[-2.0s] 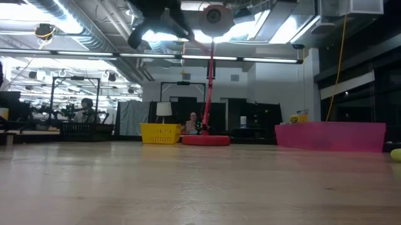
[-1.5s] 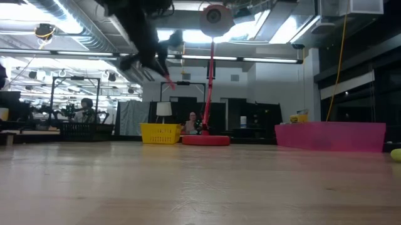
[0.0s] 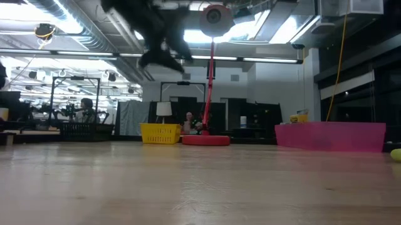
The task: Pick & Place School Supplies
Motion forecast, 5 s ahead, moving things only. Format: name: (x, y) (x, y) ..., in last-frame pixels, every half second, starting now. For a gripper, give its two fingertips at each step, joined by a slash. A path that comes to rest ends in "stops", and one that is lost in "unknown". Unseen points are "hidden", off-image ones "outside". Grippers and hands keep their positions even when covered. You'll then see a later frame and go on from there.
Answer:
yellow-handled pliers: (397, 155) (397, 155) (397, 155) (397, 155) (398, 152) (388, 155) (380, 157) (380, 157) (381, 155) (356, 121) (316, 72)
robot's left gripper: (184, 74)/(193, 65) outside outside outside outside outside outside outside outside outside outside
robot's right gripper: outside outside outside outside outside outside (353, 119)/(362, 122) (386, 128)/(400, 131) (399, 160)/outside (366, 143)/(370, 144) (260, 14)/(263, 18)

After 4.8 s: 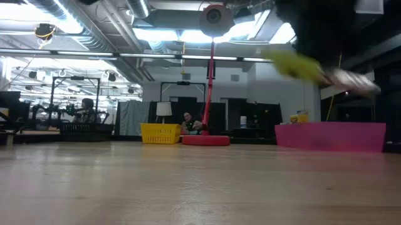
yellow-handled pliers: (316, 72) hidden hidden hidden hidden hidden hidden hidden (194, 22) (163, 72) (125, 93)
robot's left gripper: outside outside outside outside outside outside outside outside outside (177, 50)/(179, 49) (127, 80)/(129, 80)
robot's right gripper: (297, 81)/(300, 83) outside outside outside outside outside outside outside outside outside outside

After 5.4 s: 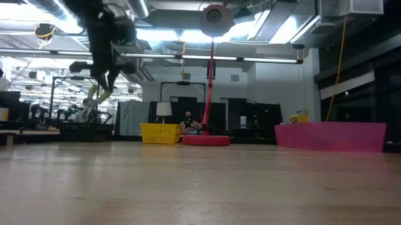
yellow-handled pliers: (93, 103) (99, 106) (105, 110) (109, 107) (104, 100) (99, 104) (99, 113) (99, 114) (96, 119) (93, 132) (93, 132)
robot's left gripper: (109, 91)/(111, 91) (103, 105)/(104, 105) (114, 100)/(116, 100) (120, 98)/(122, 98) (110, 80)/(112, 79) (109, 90)/(111, 90) (109, 101)/(111, 101) (112, 104)/(114, 104) (107, 105)/(111, 105) (106, 100)/(114, 99) (115, 93)/(124, 90)

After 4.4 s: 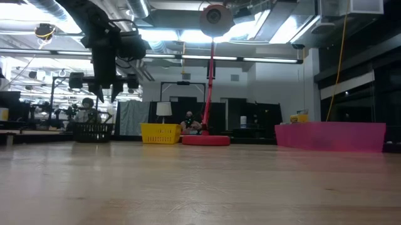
robot's left gripper: (105, 101)/(112, 101) (120, 94)/(128, 92) (40, 75)/(48, 71) outside outside outside outside outside outside outside outside

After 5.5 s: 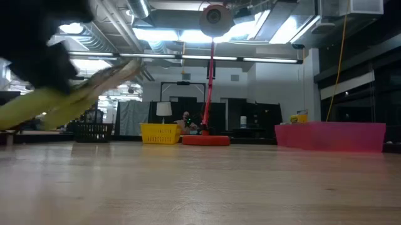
yellow-handled pliers: (66, 98) (197, 31) (178, 53) (131, 75) (97, 100) (92, 112) (94, 119) (96, 124) stops
robot's left gripper: (61, 105)/(57, 101) (209, 18)/(211, 14) (198, 50)/(200, 49) (141, 77)/(143, 77) (109, 104)/(112, 104) (105, 115)/(108, 115) (99, 114)/(105, 115) (103, 97)/(113, 98) (158, 15)/(162, 8) outside (101, 32)/(99, 27)

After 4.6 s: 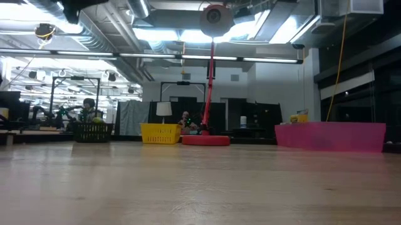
robot's left gripper: outside (101, 39)/(99, 35) (107, 62)/(106, 58) (112, 61)/(112, 59) stops
robot's right gripper: outside outside outside outside outside outside outside (349, 41)/(340, 48) (360, 29)/(348, 35) stops

